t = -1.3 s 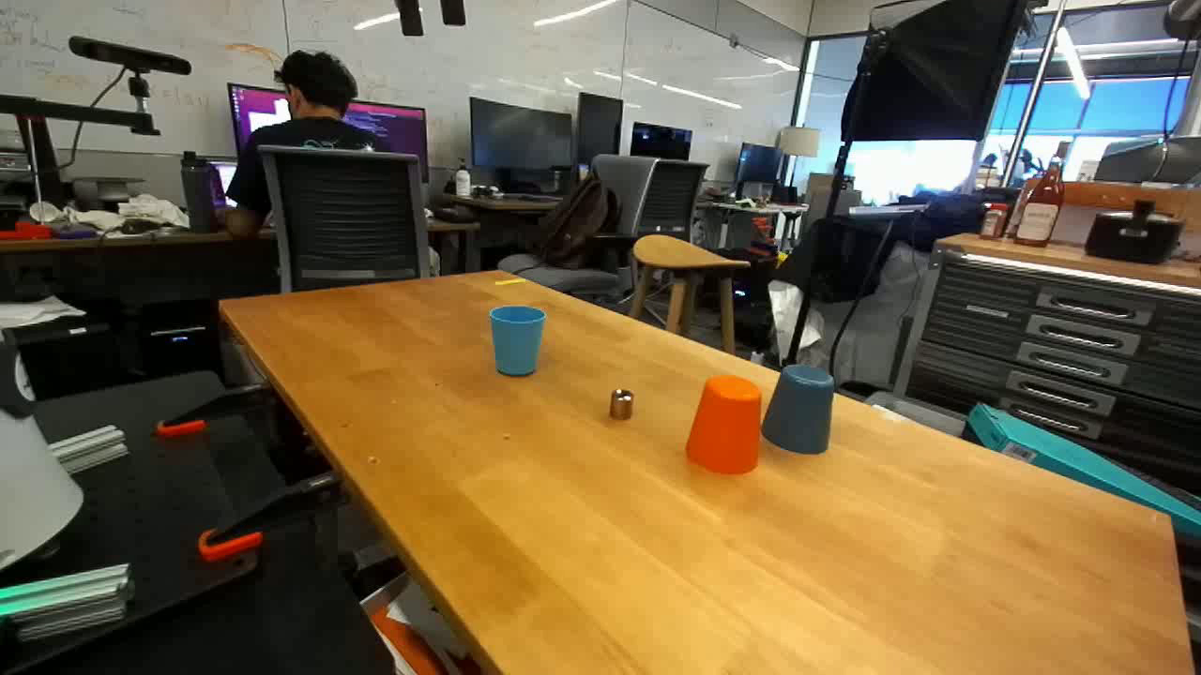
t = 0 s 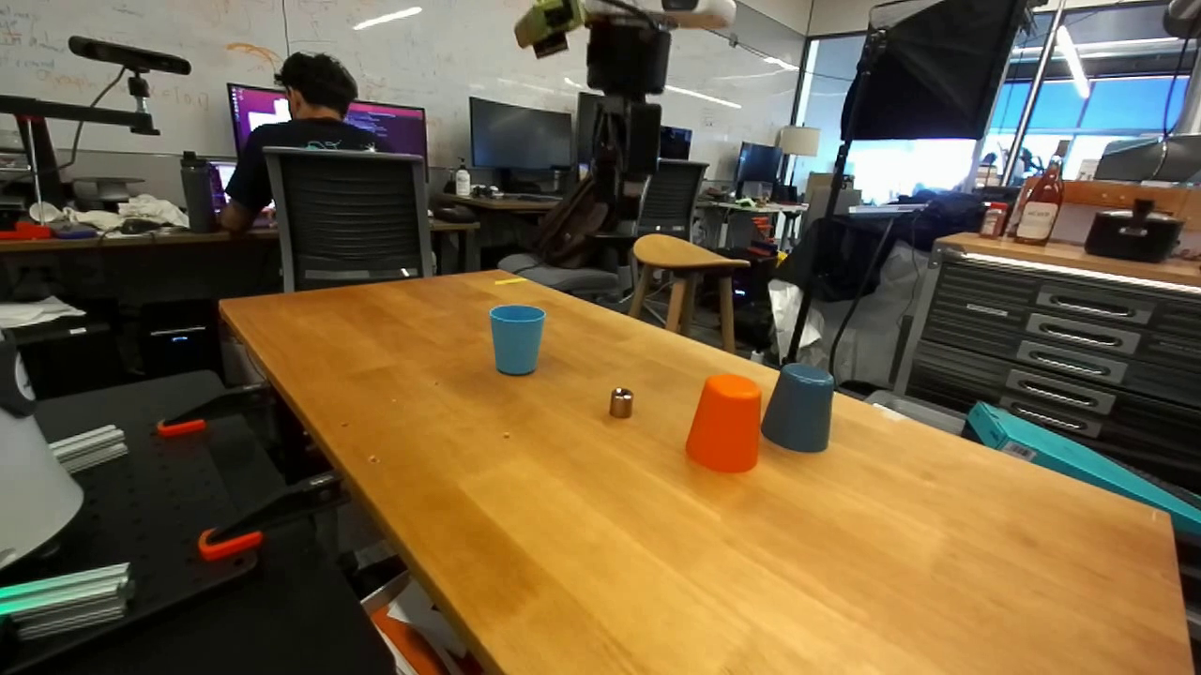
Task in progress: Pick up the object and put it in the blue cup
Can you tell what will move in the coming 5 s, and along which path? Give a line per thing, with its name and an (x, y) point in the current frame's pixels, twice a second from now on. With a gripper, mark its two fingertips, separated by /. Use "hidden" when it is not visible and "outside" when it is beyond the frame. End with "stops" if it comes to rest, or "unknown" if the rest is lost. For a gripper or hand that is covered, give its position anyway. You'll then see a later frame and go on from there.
small metal cylinder: (621, 403) (621, 403) (620, 403) (619, 404) (620, 400) (625, 359) (604, 239) (555, 269) (533, 300) (528, 319) hidden
gripper: (627, 220)/(604, 204) (672, 366)/(656, 340) (654, 404)/(647, 375) (632, 416)/(632, 387) (620, 418)/(624, 400) (624, 380)/(628, 370) (603, 252)/(604, 242) (549, 281)/(552, 272) (529, 315)/(533, 306) stops

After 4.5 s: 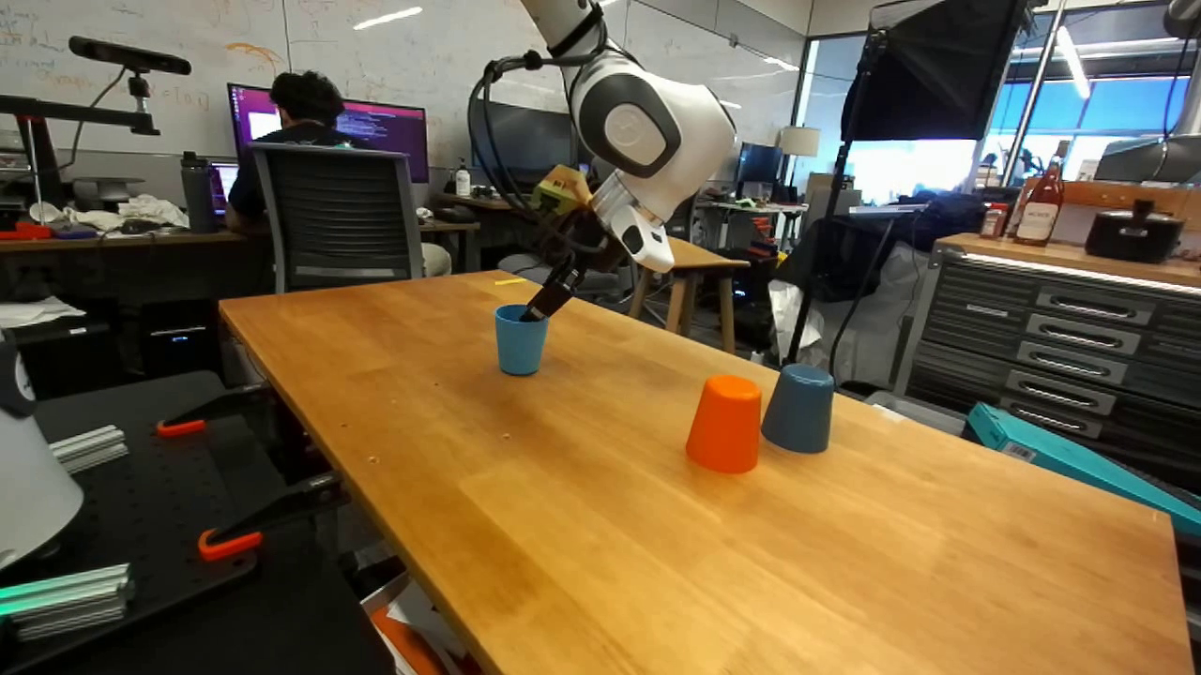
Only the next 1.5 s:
gripper: (525, 326)/(531, 313) (530, 319)/(534, 311) (588, 224)/(588, 224) (572, 129)/(567, 128)

